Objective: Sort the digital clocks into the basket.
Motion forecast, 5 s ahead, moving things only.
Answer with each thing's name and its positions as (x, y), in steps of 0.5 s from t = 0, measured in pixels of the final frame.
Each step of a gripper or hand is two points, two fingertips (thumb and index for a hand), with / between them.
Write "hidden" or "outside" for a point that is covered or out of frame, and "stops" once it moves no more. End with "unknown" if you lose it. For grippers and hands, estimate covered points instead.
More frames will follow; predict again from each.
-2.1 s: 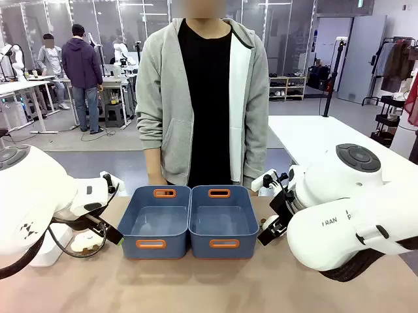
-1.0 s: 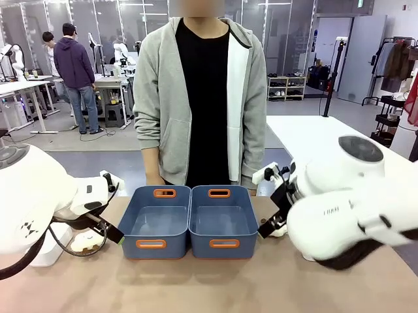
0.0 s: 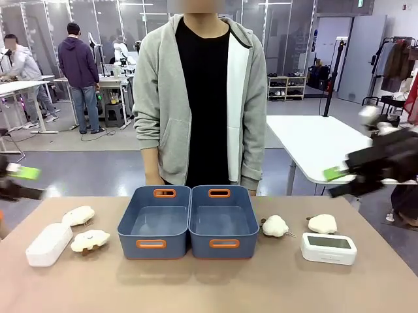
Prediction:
white cloud plush keychain: (78, 216) (78, 216) (78, 216) (88, 212) (119, 205) (161, 198) (164, 225) stops
hand on the left: (166, 195)/(161, 203) (163, 194)/(158, 201) (110, 190)/(100, 198) (104, 207)/(87, 212) (132, 204)/(121, 210) (172, 192)/(164, 200) (176, 220)/(173, 233) (146, 181)/(144, 189) (138, 188)/(138, 194) (169, 189)/(165, 196) (182, 187)/(178, 194)
hand on the right: (247, 205)/(250, 212) (246, 205)/(248, 212) (245, 205)/(247, 212) (248, 201)/(250, 208) (254, 200)/(257, 207) (262, 202)/(265, 209) (253, 192)/(252, 195) (257, 190)/(258, 194) (255, 195)/(256, 200) (255, 198)/(257, 203) (258, 196)/(264, 201)
robot's left gripper: (38, 179)/(44, 195) outside outside outside stops
robot's right gripper: (330, 195)/(325, 178) (396, 205)/(402, 179) (396, 205)/(401, 179) (401, 206)/(406, 179) (400, 206)/(406, 179) (400, 206)/(406, 179) (387, 199)/(383, 184) (345, 202)/(338, 213) (345, 203)/(342, 219) (330, 212)/(337, 233) (325, 222)/(333, 245)

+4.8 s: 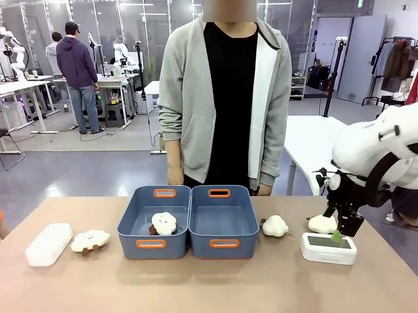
white digital clock with dark display: (329, 248) (329, 248) (329, 248) (329, 248) (329, 248) (329, 248) (329, 248) (328, 239) (326, 216) (289, 213) (242, 217)
white cloud plush keychain: (275, 226) (275, 226) (274, 228) (269, 218) (212, 188) (174, 199) (160, 221) (157, 213) stops
hand on the left: (181, 189)/(177, 196) (183, 185)/(179, 191) (179, 184)/(176, 188) (172, 186)/(168, 192) (167, 190)/(163, 195) (161, 189)/(158, 194) (155, 188)/(153, 193) (160, 191)/(156, 196) (162, 193)/(158, 198) (169, 192)/(165, 197) (178, 190)/(174, 196)
hand on the right: (257, 199)/(260, 204) (260, 192)/(270, 196) (262, 222)/(268, 232) (261, 212)/(269, 224) (207, 185)/(215, 198) (165, 200)/(174, 210) (144, 224)/(155, 233) (183, 171)/(182, 179) (239, 178)/(239, 182) (256, 188)/(257, 192) (263, 194)/(265, 199)
robot's right gripper: (326, 218)/(334, 240) (325, 228)/(332, 250) (325, 237)/(331, 259) (325, 236)/(331, 258) (325, 236)/(331, 258) (325, 238)/(331, 259) (325, 255)/(327, 259) (323, 239)/(328, 257) (324, 213)/(329, 230) (260, 197)/(262, 214) (220, 210)/(219, 228)

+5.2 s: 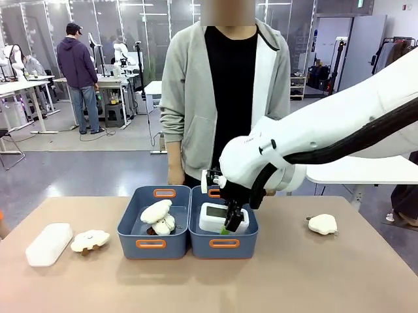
white digital clock with dark display: (223, 218) (227, 225) (225, 233) stops
white cloud plush keychain: (90, 241) (90, 241) (90, 241) (90, 241) (90, 241) (90, 241) (103, 232) (120, 214) (137, 205) (154, 198) (159, 199)
hand on the left: (182, 189)/(178, 195) (178, 187)/(173, 192) (161, 189)/(157, 195) (138, 187)/(134, 192) (123, 203)/(113, 212) (115, 230)/(94, 246) (117, 228)/(103, 246) (129, 212)/(118, 224) (146, 203)/(136, 214) (165, 195)/(156, 208) (175, 193)/(161, 204)
hand on the right: (266, 197)/(268, 202) (268, 197)/(270, 202) outside outside outside (229, 194)/(232, 200) (235, 194)/(237, 201) (243, 197)/(246, 203) (247, 198)/(249, 204) (250, 198)/(252, 204) (256, 196)/(257, 201)
robot's right gripper: (223, 217)/(222, 234) (227, 219)/(227, 239) (227, 216)/(227, 237) (226, 217)/(227, 238) (226, 216)/(226, 237) (239, 194)/(236, 211) (299, 193)/(298, 194) (390, 220)/(386, 202) outside/(414, 221) (417, 237)/(412, 215) (417, 237)/(412, 215)

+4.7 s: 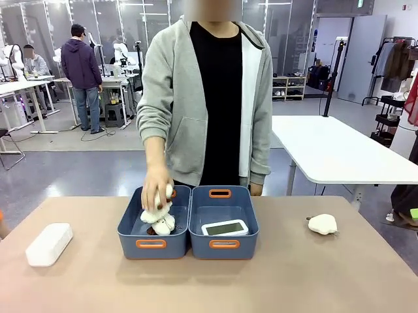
white digital clock: (49, 245) (49, 245) (49, 245) (49, 245) (49, 245) (50, 244) (48, 239) (40, 224) (33, 209) hidden hidden
white cloud plush keychain: (161, 195) (157, 202) (160, 203) (169, 205) (175, 207) stops
white cloud plush keychain: (322, 224) (322, 224) (322, 224) (322, 224) (322, 224) (322, 224) (322, 224) (319, 224) (290, 223) (232, 226) (173, 228)
hand on the left: (172, 192)/(163, 205) (177, 194)/(160, 203) (175, 184)/(166, 189) (169, 184)/(166, 189) (170, 192)/(164, 198) (167, 192)/(162, 198) (169, 191)/(163, 197) (176, 187)/(171, 193) (177, 184)/(172, 190) (167, 184)/(161, 188) (156, 183)/(149, 186)
hand on the right: (251, 198)/(253, 204) (260, 195)/(260, 199) (261, 195)/(262, 200) (255, 194)/(256, 199) (248, 192)/(250, 196) (251, 193)/(253, 196) (273, 194)/(278, 196) (303, 205)/(313, 209) (278, 219)/(291, 227) (221, 221)/(234, 230) (165, 224)/(177, 233)
robot's left gripper: outside (1, 199)/outside (41, 213)/(6, 222) (63, 225)/(32, 230) (61, 243)/(31, 245) (54, 253)/(47, 253) (62, 249)/(38, 250) (40, 226)/(16, 232) (65, 198)/(51, 209) (120, 179)/(110, 190) (31, 154)/(27, 170)

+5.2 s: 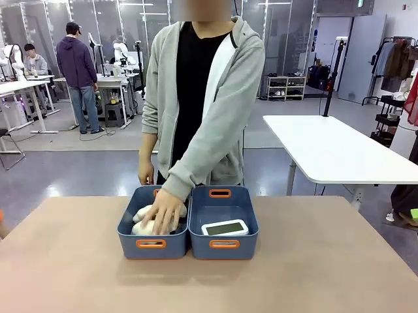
white digital clock: hidden hidden (65, 146) (152, 155) (204, 175) (220, 192) (220, 205) (219, 213) stops
hand on the left: (152, 183)/(145, 185) (157, 184)/(151, 188) (183, 189)/(176, 194) (171, 191)/(165, 197) outside outside outside outside outside (161, 193)/(157, 200) (163, 193)/(158, 200)
hand on the right: (142, 225)/(155, 234) (168, 177)/(164, 193) (264, 186)/(266, 191) (259, 181)/(260, 185) (256, 187)/(257, 191) (256, 194)/(258, 198) (259, 199)/(261, 204) (261, 202)/(263, 207) (248, 203)/(251, 210) (241, 204)/(244, 211) (244, 204)/(247, 211)
robot's left gripper: outside outside (66, 149)/(55, 160) (169, 161)/(152, 162) (226, 181)/(209, 173) (220, 206)/(203, 198) (226, 210)/(204, 202) (225, 207)/(202, 200) (225, 208)/(202, 200) (225, 208)/(202, 200) (223, 182)/(201, 181)

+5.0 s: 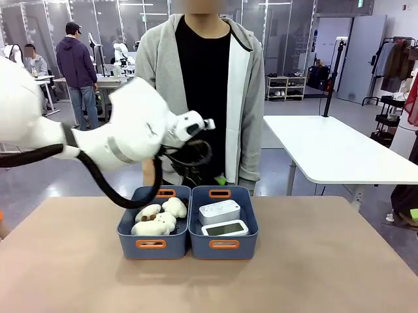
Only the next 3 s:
robot's left gripper: (223, 182)/(201, 181) (166, 161)/(155, 174) (67, 178)/(74, 201) (34, 177)/(43, 201) (43, 177)/(51, 201) stops

